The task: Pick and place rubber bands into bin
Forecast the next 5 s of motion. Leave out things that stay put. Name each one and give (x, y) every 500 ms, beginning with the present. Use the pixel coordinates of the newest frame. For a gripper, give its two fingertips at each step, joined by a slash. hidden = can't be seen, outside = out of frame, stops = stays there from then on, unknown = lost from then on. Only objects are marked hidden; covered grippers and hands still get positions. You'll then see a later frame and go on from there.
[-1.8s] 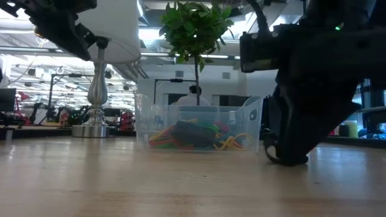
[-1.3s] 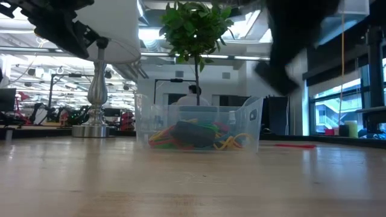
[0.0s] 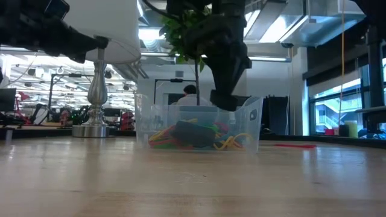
wide black rubber band: (224, 101) (226, 112) (235, 135) stops
red rubber band: (295, 146) (295, 146) (295, 146) (295, 146) (295, 146) (295, 146) (295, 146) (295, 146) (295, 146) (303, 141) (314, 134)
robot's left gripper: (99, 45)/(99, 45) (97, 47)/(97, 47) (97, 48)/(97, 47) (97, 48)/(97, 47) (97, 47)/(97, 47) (97, 48)/(97, 48) (97, 53)/(97, 53) stops
robot's right gripper: (222, 106)/(223, 106) (221, 106)/(226, 107) (230, 79)/(234, 82) (240, 51)/(241, 52) (280, 73)/(280, 75) (290, 100)/(290, 101) (284, 97)/(284, 98) (279, 101)/(281, 101) (288, 142)/(299, 139) (304, 156)/(311, 154) (324, 138)/(324, 138)

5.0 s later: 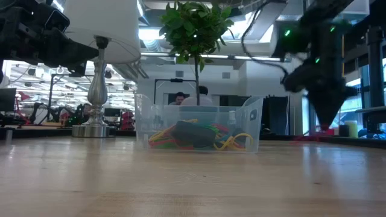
red rubber band: (314, 134) (284, 93) (235, 103) (210, 120) (216, 127) stops
robot's right gripper: (324, 138)/(324, 138) (286, 73)/(287, 73) (207, 51)/(207, 51) (206, 116)/(206, 116) (223, 112)/(233, 110) (268, 76)/(276, 73) (377, 112)/(372, 113) outside outside outside outside

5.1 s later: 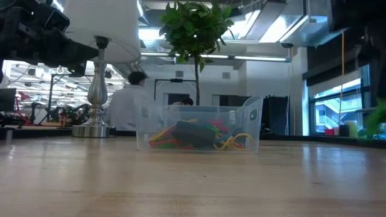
green rubber band: (376, 122) (289, 47) (233, 109) (231, 130) stops
robot's right gripper: outside (285, 41)/(285, 41) (217, 91)/(217, 91) (225, 142)/(225, 142) (219, 118)/(224, 120) (221, 79)/(222, 82) (277, 65)/(275, 66) (306, 68)/(306, 68) (313, 46)/(313, 46) (314, 51)/(314, 51) (311, 53)/(310, 54)

